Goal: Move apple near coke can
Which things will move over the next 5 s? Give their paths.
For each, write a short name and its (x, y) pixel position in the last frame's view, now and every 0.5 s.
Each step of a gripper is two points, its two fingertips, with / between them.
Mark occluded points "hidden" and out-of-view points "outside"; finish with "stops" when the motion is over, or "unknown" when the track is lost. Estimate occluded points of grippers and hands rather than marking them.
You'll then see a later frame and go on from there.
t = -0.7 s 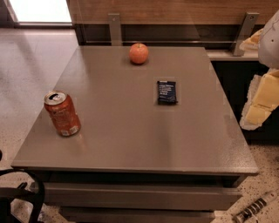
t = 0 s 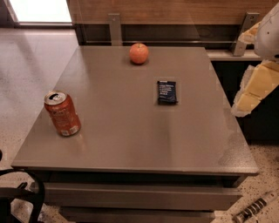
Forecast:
robot gripper: (235, 113)/(240, 39) (213, 100)/(234, 41) (192, 89)/(223, 40) (186, 71)/(226, 26) (180, 61)/(221, 19) (174, 54)/(211, 15) (159, 51)/(194, 17) (142, 53)/(175, 25) (131, 58)/(165, 34) (125, 61)/(157, 40) (127, 59)/(150, 43)

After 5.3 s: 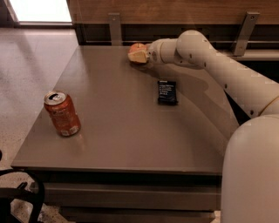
red apple: (138, 54) (138, 54) (141, 51) (146, 47) (159, 44) (164, 51) (161, 61) (145, 80) (128, 99) (119, 107) (118, 110)
robot gripper: (129, 56)/(143, 45) (128, 56)/(142, 45) (132, 54)/(144, 43) (137, 50)/(149, 39) (149, 48)/(161, 35) (153, 57)/(166, 41) (150, 69)/(163, 49) (136, 91)/(146, 66) (121, 113)/(129, 83) (114, 121)/(118, 91) (113, 123)/(116, 94)

